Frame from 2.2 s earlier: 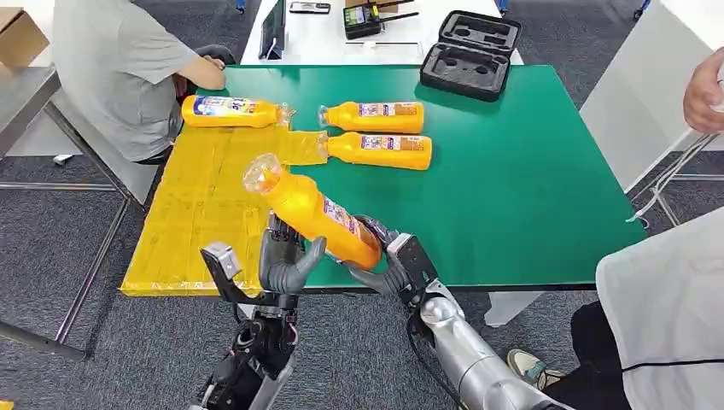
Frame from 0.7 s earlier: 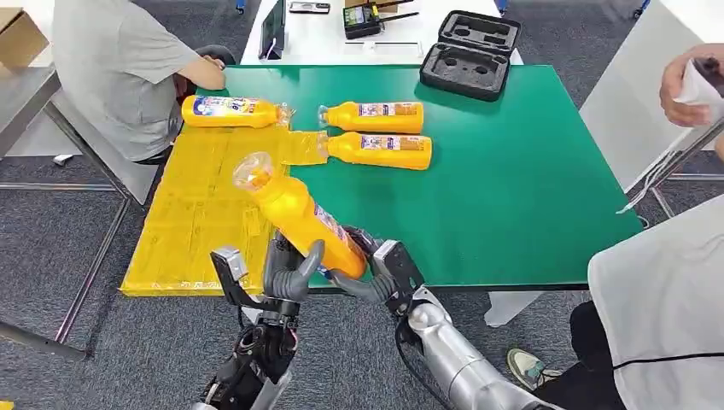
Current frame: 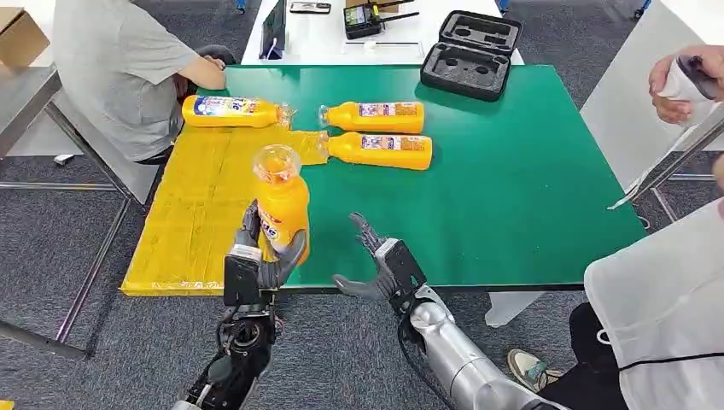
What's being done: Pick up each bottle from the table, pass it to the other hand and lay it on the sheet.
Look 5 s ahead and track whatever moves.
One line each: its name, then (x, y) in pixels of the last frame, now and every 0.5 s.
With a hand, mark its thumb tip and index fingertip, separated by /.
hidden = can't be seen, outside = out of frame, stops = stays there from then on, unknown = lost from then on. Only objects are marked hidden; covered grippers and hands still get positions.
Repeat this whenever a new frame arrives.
orange detergent bottle: (282, 208) (268, 198) (253, 187) (243, 196) (241, 210) (241, 216) (241, 217) (241, 218) (241, 219) (241, 219) (235, 190)
orange detergent bottle: (378, 149) (378, 149) (378, 149) (378, 149) (378, 149) (378, 149) (378, 149) (381, 150) (398, 197) (401, 226) (399, 230)
left robot hand: (302, 232)/(256, 202) (281, 221)/(256, 182) (259, 211)/(257, 163) (249, 219)/(248, 171) (244, 234)/(247, 185) (239, 242)/(244, 194) (239, 235)/(240, 178) (259, 252)/(227, 192) (257, 251)/(233, 216) (254, 254)/(265, 232) (273, 260)/(268, 225)
right robot hand: (334, 277)/(351, 214) (335, 280)/(355, 217) (337, 282)/(359, 220) (334, 279)/(355, 219) (332, 277)/(353, 217) (332, 275)/(353, 215) (337, 274)/(361, 215) (365, 271)/(400, 210) (391, 266)/(438, 203) (393, 266)/(433, 205) (404, 264)/(430, 207)
seated person's right hand: outside outside outside outside outside outside outside (340, 128)/(343, 145) (355, 174)/(351, 200) (325, 192)/(318, 224) (276, 145)/(277, 176)
operator's left hand with red bracelet: outside outside (543, 116)/(521, 138) (502, 157)/(479, 178) (477, 191)/(455, 210) (473, 204)/(451, 221) outside outside outside outside outside
operator's right hand: (701, 61)/(654, 91) (703, 63)/(657, 91) (704, 66)/(659, 91) (710, 62)/(670, 86) (713, 57)/(680, 83) (714, 54)/(683, 82) outside outside outside outside outside

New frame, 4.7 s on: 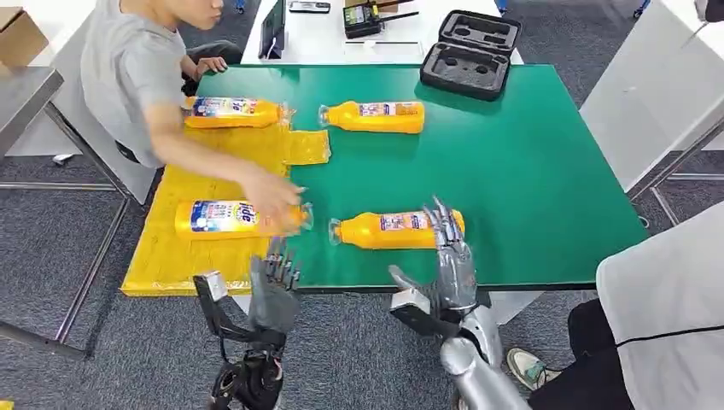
orange detergent bottle: (241, 219) (231, 170) (224, 138) stops
left robot hand: (256, 258)/(279, 237) (284, 262)/(261, 217) (306, 264)/(245, 201) (311, 266)/(240, 196) (313, 270)/(243, 197) (312, 270)/(242, 198) (311, 272)/(239, 199) (312, 270)/(239, 197) (315, 267)/(241, 193) (318, 267)/(245, 191) (320, 267)/(249, 190)
right robot hand: (391, 267)/(427, 207) (412, 263)/(432, 207) (426, 260)/(434, 208) (425, 261)/(432, 210) (425, 261)/(431, 210) (423, 261)/(426, 209) (412, 260)/(413, 204) (407, 260)/(406, 201) (415, 258)/(416, 201) (422, 256)/(423, 205) (424, 256)/(425, 210)
seated person's right hand: (304, 190)/(297, 224) (257, 115)/(263, 144) (226, 66)/(240, 91) outside outside outside outside outside outside outside outside
operator's right hand: outside outside (683, 22)/(642, 13) (689, 24)/(647, 15) (705, 23)/(661, 14) outside (713, 11)/(663, 5) (679, 19)/(636, 13) (647, 32)/(614, 26) (637, 43)/(609, 40) (642, 32)/(612, 39)

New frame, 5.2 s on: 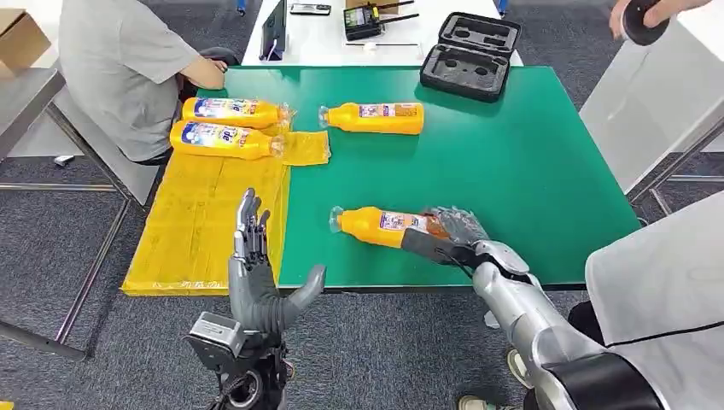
orange detergent bottle: (400, 230) (396, 233) (385, 229) (386, 216) (378, 191) (358, 193) (345, 200) (344, 204) (343, 207) stops
left robot hand: (320, 266)/(250, 189) (320, 266)/(249, 189) (317, 263)/(246, 188) (300, 256)/(231, 191) (306, 256)/(257, 208) (313, 262)/(271, 215) (316, 265)/(279, 231) (294, 253)/(284, 224) (324, 262)/(299, 225) (337, 270)/(305, 227) (335, 264)/(300, 218)
right robot hand: (425, 257)/(425, 212) (421, 258)/(418, 215) (408, 258)/(411, 216) (402, 253)/(413, 213) (393, 240)/(410, 196) (377, 243)/(393, 196) (364, 251)/(379, 203) (363, 254)/(379, 206) (363, 257)/(378, 208) (364, 257)/(378, 208) (359, 261)/(373, 213)
operator's right hand: (647, 22)/(615, 35) (677, 3)/(636, 24) (688, 2)/(640, 17) (710, 2)/(680, 16) (719, 2)/(702, 21) (718, 7)/(696, 32) (716, 9)/(695, 34) (717, 9)/(696, 36) (718, 11)/(697, 38) (712, 27)/(692, 70) (715, 39)/(697, 83)

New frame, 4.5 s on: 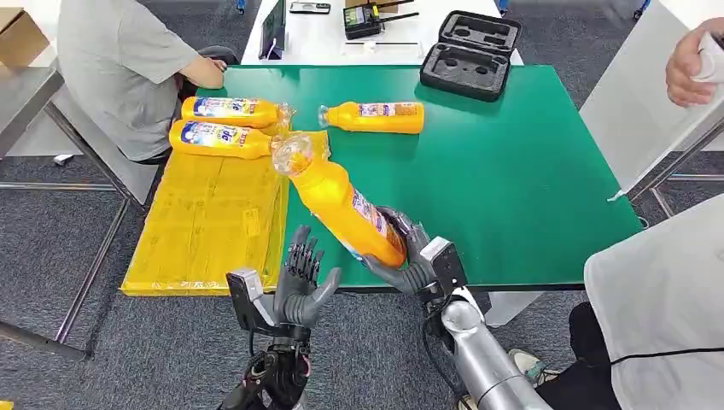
orange detergent bottle: (343, 206) (339, 210) (334, 214) (330, 216) (312, 229) (301, 236) (300, 240) (317, 241) (323, 232) (314, 230) (309, 236)
left robot hand: (337, 270)/(305, 227) (335, 264)/(300, 218) (332, 259)/(294, 209) (329, 257)/(291, 205) (336, 259)/(287, 228) (338, 257)/(282, 239) (338, 256)/(281, 241) (341, 267)/(298, 243) (343, 271)/(313, 243) stops
right robot hand: (364, 257)/(378, 208) (359, 261)/(373, 213) (354, 265)/(367, 218) (350, 266)/(363, 221) (338, 284)/(347, 228) (332, 290)/(338, 233) (331, 291)/(338, 236) (343, 289)/(350, 236) (350, 282)/(357, 230) (346, 283)/(351, 229) (344, 290)/(347, 234)
operator's right hand: (712, 27)/(692, 70) (715, 39)/(697, 83) (718, 50)/(702, 95) (722, 61)/(708, 106) (722, 61)/(710, 105) (720, 50)/(710, 95) (720, 46)/(709, 91) (720, 39)/(708, 85) (720, 47)/(708, 92) (721, 61)/(709, 106) (722, 61)/(710, 104)

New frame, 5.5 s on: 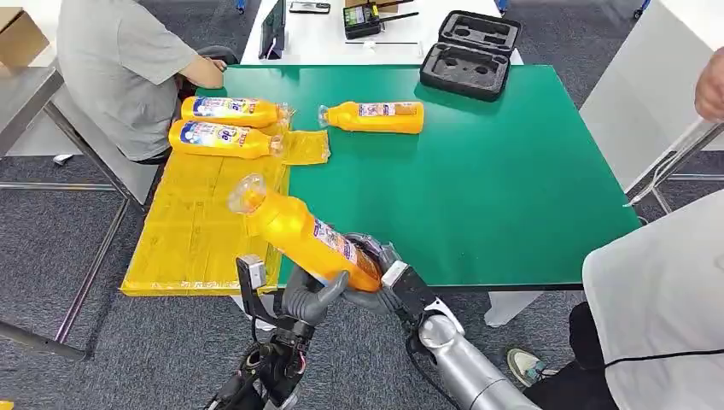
orange detergent bottle: (308, 237) (310, 243) (311, 248) (313, 251) (314, 251) (322, 248) (316, 247) (315, 249) (319, 251) (326, 247) (329, 247)
left robot hand: (345, 273)/(311, 241) (344, 271)/(320, 231) (344, 268)/(327, 223) (345, 269)/(328, 223) (345, 273)/(326, 226) (344, 274)/(318, 238) stops
right robot hand: (343, 291)/(346, 236) (341, 294)/(348, 241) (341, 297)/(350, 245) (342, 298)/(350, 246) (345, 297)/(353, 246) (350, 293)/(360, 242) (347, 293)/(354, 241) (346, 293)/(354, 243) (349, 294)/(357, 244) (354, 290)/(364, 242) (357, 290)/(367, 242)
operator's right hand: (722, 54)/(710, 95) (722, 44)/(712, 83) (722, 33)/(712, 72) (720, 20)/(708, 62) (720, 16)/(708, 57) (720, 22)/(708, 63) (721, 34)/(712, 69) (722, 36)/(715, 66) (722, 30)/(714, 61) stops

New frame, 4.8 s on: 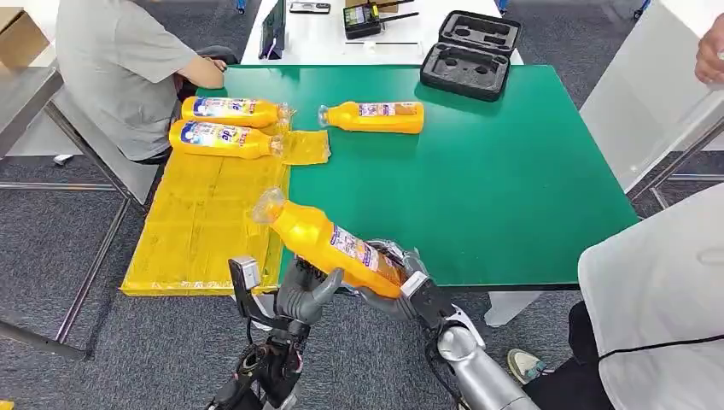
orange detergent bottle: (330, 246) (327, 249) (326, 246) (324, 245) (322, 245) (319, 246) (313, 245) (295, 237) (249, 209) (213, 185) (224, 195)
left robot hand: (340, 270)/(313, 239) (342, 271)/(313, 239) (340, 270)/(312, 238) (338, 270)/(311, 238) (336, 268)/(308, 237) (334, 267)/(303, 237) (330, 265)/(292, 239) (316, 256)/(269, 236) (265, 231)/(228, 196) (219, 209)/(207, 162) (230, 217)/(222, 173)
right robot hand: (358, 289)/(368, 241) (356, 291)/(365, 242) (354, 289)/(363, 240) (351, 288)/(362, 239) (349, 288)/(360, 239) (348, 290)/(357, 236) (353, 290)/(367, 226) (363, 287)/(390, 214) stops
operator's left hand with red bracelet: outside outside outside outside outside outside outside (708, 138)/(681, 159) (636, 101)/(598, 120) (556, 131)/(525, 154) (515, 167)/(492, 187)
operator's right hand: (722, 20)/(710, 59) (722, 34)/(716, 61) outside outside outside outside (722, 16)/(712, 48) (722, 7)/(710, 35) (722, 15)/(711, 40) (722, 25)/(715, 45) outside

